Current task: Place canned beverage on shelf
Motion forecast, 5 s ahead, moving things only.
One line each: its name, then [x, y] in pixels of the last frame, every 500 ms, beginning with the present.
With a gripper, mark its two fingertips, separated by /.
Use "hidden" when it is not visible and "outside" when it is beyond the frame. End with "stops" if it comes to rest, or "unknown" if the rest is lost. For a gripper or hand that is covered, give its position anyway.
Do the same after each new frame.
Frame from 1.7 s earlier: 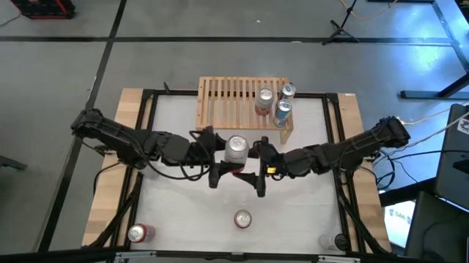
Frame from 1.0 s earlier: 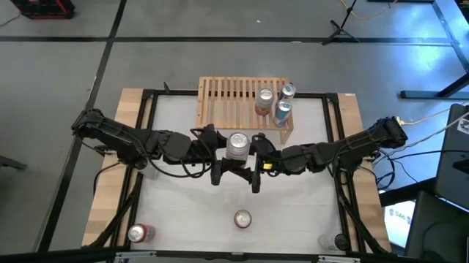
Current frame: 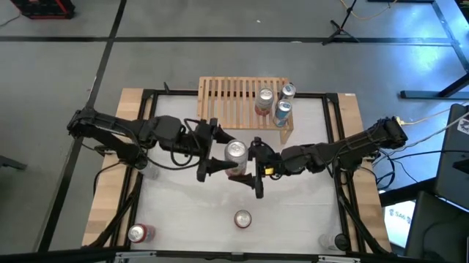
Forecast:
silver and red can: [236, 158] [236, 155] [241, 140] [259, 125] [265, 115] stops
robot's left gripper: [241, 145]/[238, 166] [245, 145]/[243, 161] [246, 126]/[248, 142] [266, 113]/[268, 126] [270, 105]/[273, 118] [271, 103]/[273, 116] [271, 104]/[274, 117] [269, 103]/[273, 118] [268, 102]/[273, 117] [268, 96]/[273, 113] [260, 94]/[264, 112]
robot's right gripper: [228, 173]/[230, 157] [227, 170]/[229, 154] [272, 174]/[269, 155] [289, 161]/[292, 143] [291, 145]/[298, 129] stops

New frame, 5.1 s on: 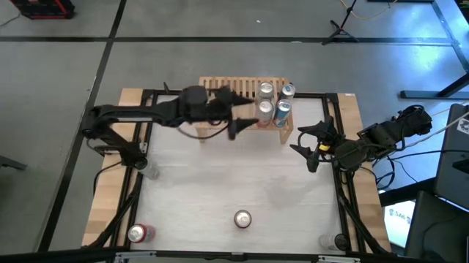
robot's left gripper: [255, 103]/[258, 120] [193, 142]/[199, 156] [156, 144]/[164, 159] [153, 142]/[155, 160] [149, 151]/[148, 168] [146, 154]/[144, 171] [142, 159]/[140, 173] [153, 158]/[150, 170] [188, 164]/[181, 174] [203, 175]/[194, 184] [206, 177]/[196, 187]
robot's right gripper: [290, 145]/[298, 130] [289, 149]/[296, 134] [269, 166]/[274, 150] [252, 181]/[257, 166] [247, 186]/[252, 171] [246, 185]/[252, 170] [246, 184]/[252, 169] [246, 184]/[252, 170] [248, 188]/[252, 173] stops

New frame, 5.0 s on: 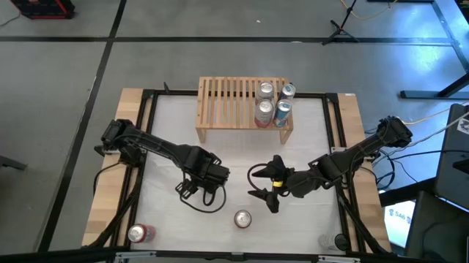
white can with black top: hidden hidden hidden [204, 185] [204, 185] [204, 186] [209, 182] [218, 163] [230, 134] [242, 104] [244, 98]
robot's left gripper: [206, 177]/[196, 187] [208, 172]/[196, 186] [191, 159]/[196, 177] [197, 176]/[208, 186] [197, 172]/[209, 181] [199, 177]/[210, 188] [205, 176]/[210, 186] [217, 161]/[217, 173] [231, 110]/[232, 122] [242, 88]/[243, 98] [245, 90]/[244, 100]
robot's right gripper: [248, 191]/[252, 176] [248, 192]/[252, 175] [250, 191]/[254, 175] [257, 197]/[258, 180] [262, 202]/[261, 184] [260, 198]/[259, 180] [258, 197]/[259, 180] [260, 191]/[263, 176] [272, 185]/[271, 168] [281, 168]/[283, 152] [281, 162]/[284, 147]

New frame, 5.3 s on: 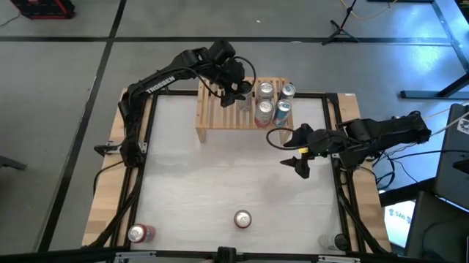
robot's left gripper: [245, 87]/[245, 98] [247, 88]/[246, 103] [247, 80]/[247, 98] [234, 71]/[237, 93] [205, 126]/[207, 149] [196, 167]/[193, 191] [192, 175]/[188, 200] stops
robot's right gripper: [281, 162]/[284, 147] [281, 161]/[284, 146] [280, 161]/[284, 145] [280, 162]/[283, 147] [287, 182]/[288, 165] [306, 221]/[310, 205] [330, 247]/[340, 232] [332, 247]/[346, 236] [333, 247]/[348, 237] [335, 246]/[349, 236] [332, 243]/[346, 232]

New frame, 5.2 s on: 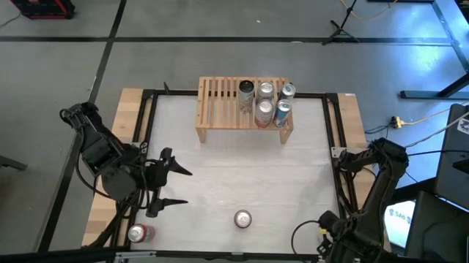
robot's left gripper: [193, 176]/[188, 201] [193, 176]/[189, 202] [194, 178]/[191, 203] [204, 186]/[204, 210] [207, 184]/[209, 208] [208, 184]/[209, 208] [211, 182]/[212, 206] [231, 170]/[232, 193] [260, 166]/[263, 185] [261, 156]/[265, 173] [263, 157]/[268, 173]
robot's right gripper: [332, 245]/[345, 234] [321, 240]/[329, 230] [297, 208]/[301, 196] [293, 187]/[289, 175] [288, 183]/[282, 172] [286, 188]/[278, 169] [281, 191]/[279, 170] [297, 190]/[302, 168] [304, 192]/[310, 173] [297, 194]/[305, 179] [291, 187]/[299, 172]

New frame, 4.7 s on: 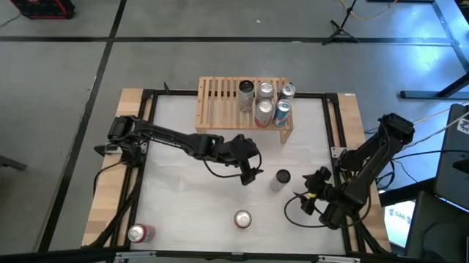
robot's left gripper: [258, 154]/[263, 171] [268, 167]/[270, 184] [274, 175]/[274, 191] [275, 175]/[275, 191] [271, 186]/[269, 203] [267, 171]/[269, 187] [271, 176]/[272, 192] [277, 171]/[278, 189] [279, 170]/[281, 189] [279, 173]/[280, 191] [280, 170]/[282, 183]
robot's right gripper: [294, 192]/[303, 177] [290, 185]/[298, 170] [289, 184]/[298, 168] [288, 183]/[296, 167] [290, 176]/[299, 160] [287, 184]/[294, 167] [289, 186]/[296, 169] [293, 190]/[299, 173] stops

